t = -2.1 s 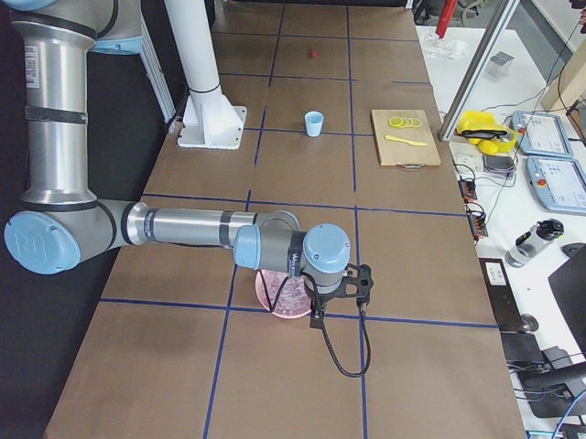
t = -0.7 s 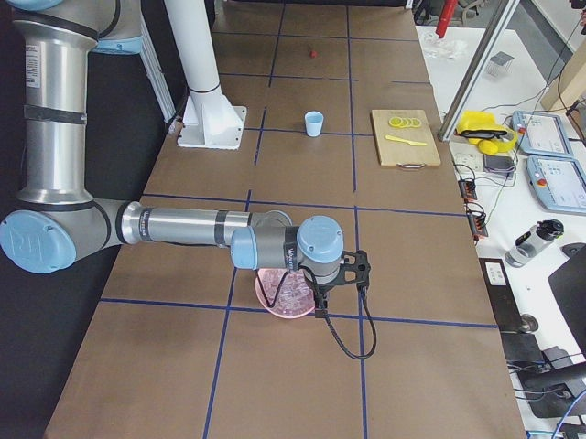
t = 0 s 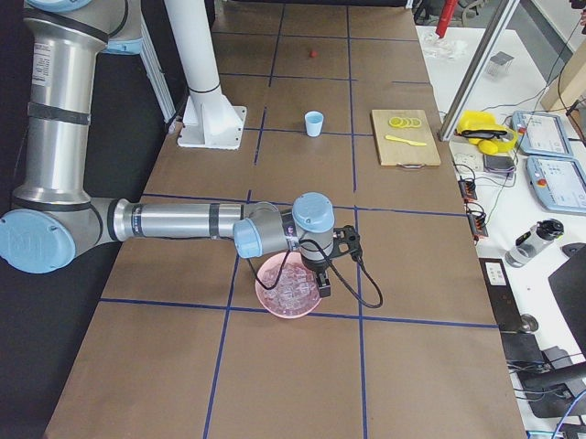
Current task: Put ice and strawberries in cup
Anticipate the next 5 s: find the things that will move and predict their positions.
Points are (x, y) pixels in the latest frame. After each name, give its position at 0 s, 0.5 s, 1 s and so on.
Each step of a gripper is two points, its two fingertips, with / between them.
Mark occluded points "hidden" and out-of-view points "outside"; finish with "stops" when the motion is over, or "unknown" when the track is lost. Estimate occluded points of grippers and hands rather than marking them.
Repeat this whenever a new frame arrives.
clear ice cube: (307, 292) (307, 292) (307, 292) (307, 292) (307, 292) (307, 292) (307, 292) (314, 274) (330, 227) (346, 161) (334, 136)
robot's right gripper: (315, 264)/(323, 292) (311, 264)/(319, 287) (305, 270)/(314, 290) (302, 273)/(310, 293) (300, 276)/(307, 294) (299, 279)/(306, 295) (299, 284)/(303, 292) (303, 278)/(305, 284) (324, 232)/(326, 238) (341, 153)/(342, 158) (314, 111)/(314, 115)

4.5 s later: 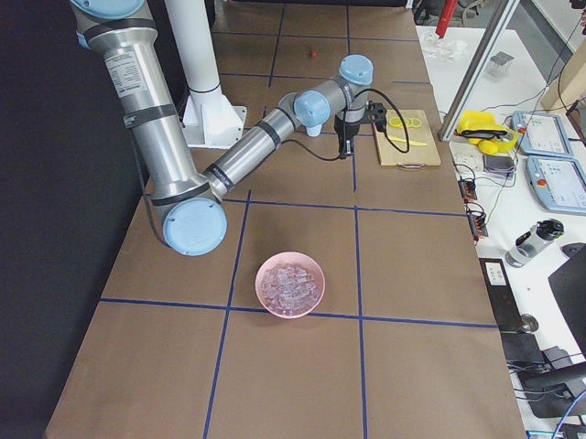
clear ice cube: (347, 155) (332, 135) (318, 114) hidden hidden hidden hidden hidden hidden hidden hidden
robot's right gripper: (340, 147)/(340, 152) (313, 109)/(312, 113) (311, 104)/(310, 108) (314, 106)/(313, 109) (312, 107)/(312, 111) (314, 98)/(313, 111) (320, 109)/(319, 125) (334, 136)/(336, 152) (331, 178)/(337, 197) (314, 219)/(321, 242) (300, 246)/(308, 271)

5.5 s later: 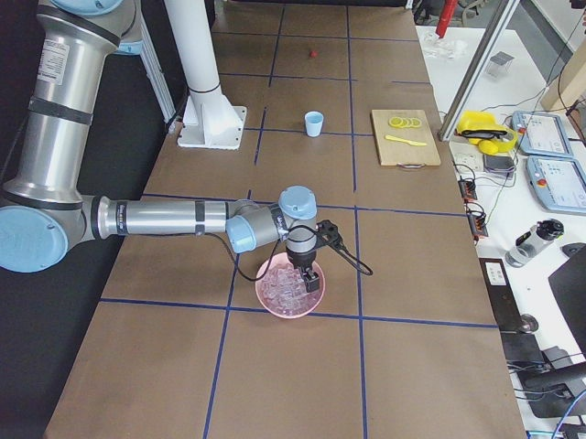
clear ice cube: (296, 297) (296, 297) (296, 297) (296, 297) (296, 297) (296, 297) (296, 297) (296, 297) (296, 297) (296, 297) (298, 284)
robot's right gripper: (298, 269)/(310, 291) (299, 276)/(309, 292) (297, 281)/(306, 296) (296, 284)/(303, 297) (295, 282)/(303, 294) (293, 284)/(300, 295) (291, 285)/(297, 296) (289, 288)/(296, 299) (287, 290)/(294, 301) (287, 291)/(292, 299) (286, 288)/(289, 293)

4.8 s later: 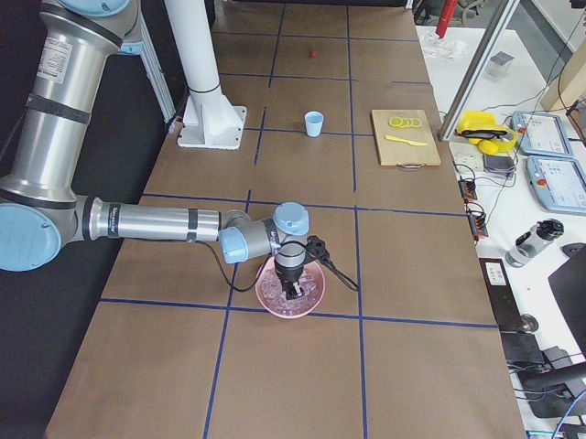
clear ice cube: (296, 297) (303, 260) (320, 196) (334, 136) (322, 117) hidden hidden hidden hidden hidden hidden
robot's right gripper: (286, 291)/(289, 297) (292, 262)/(295, 268) (325, 191)/(328, 196) (328, 130)/(329, 135) (318, 108)/(318, 112) (319, 107)/(319, 111) (320, 105)/(321, 109) (319, 107)/(319, 110) (317, 107)/(317, 115) (316, 103)/(317, 116) (316, 108)/(317, 126)

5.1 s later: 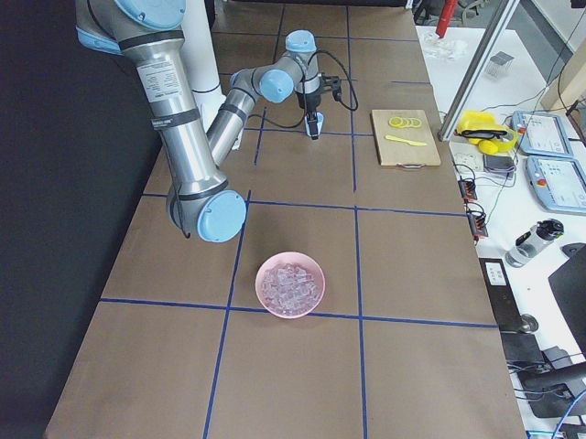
clear ice cube: (290, 291) (290, 291) (290, 291) (290, 291) (290, 291) (290, 291) (290, 291) (290, 291) (290, 290) (291, 281) (292, 269)
robot's right gripper: (314, 114)/(316, 132) (310, 155)/(316, 173) (301, 209)/(309, 232) (287, 245)/(296, 271) (285, 260)/(293, 285) (284, 268)/(290, 287) (282, 268)/(288, 286) (281, 271)/(287, 288) (280, 272)/(286, 289) (281, 275)/(284, 285) (283, 258)/(287, 267)

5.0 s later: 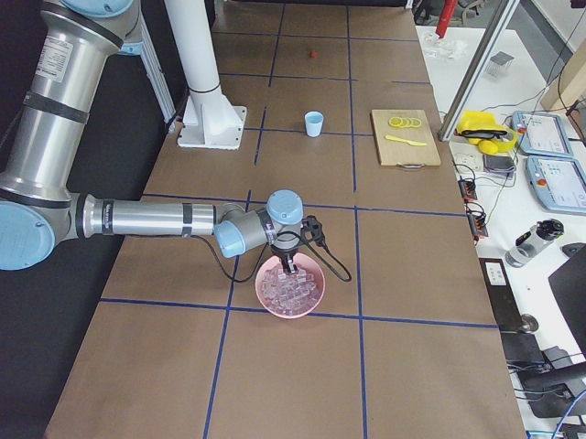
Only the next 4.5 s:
clear ice cube: (291, 273) (302, 220) (313, 167) (321, 121) (316, 112) hidden hidden hidden hidden hidden
robot's left gripper: outside outside outside outside outside outside outside outside outside outside/(316, 6)
robot's right gripper: (283, 260)/(287, 270) (304, 209)/(307, 218) (321, 145)/(323, 153) (318, 112)/(319, 119) (315, 103)/(315, 109) (313, 105)/(313, 111) (313, 107)/(313, 112) (313, 101)/(313, 114) (313, 105)/(312, 121) (322, 125)/(325, 142)

